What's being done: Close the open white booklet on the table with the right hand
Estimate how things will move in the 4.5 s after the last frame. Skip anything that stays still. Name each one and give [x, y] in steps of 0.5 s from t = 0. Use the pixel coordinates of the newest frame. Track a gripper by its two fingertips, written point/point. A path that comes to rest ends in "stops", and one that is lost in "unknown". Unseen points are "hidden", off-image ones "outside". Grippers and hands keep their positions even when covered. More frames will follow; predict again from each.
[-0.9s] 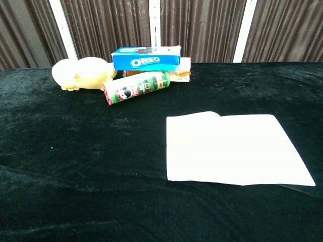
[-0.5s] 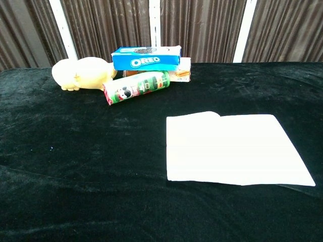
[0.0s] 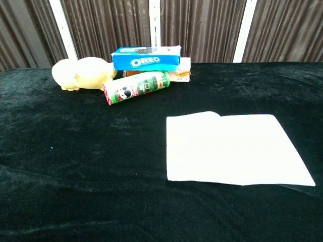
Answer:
white booklet: [234, 150] [234, 150] [234, 150] [234, 150] [234, 150] [235, 149] [239, 135] [257, 124] [268, 124] [269, 134]
orange-tipped robot gripper: outside [276, 75]/[287, 132] [231, 116]/[244, 175] [212, 132]/[215, 188] [204, 133]/[206, 187] [209, 133]/[208, 184] [216, 114]/[215, 154] [239, 99]/[236, 138] [283, 84]/[269, 138] [295, 78]/[281, 134]

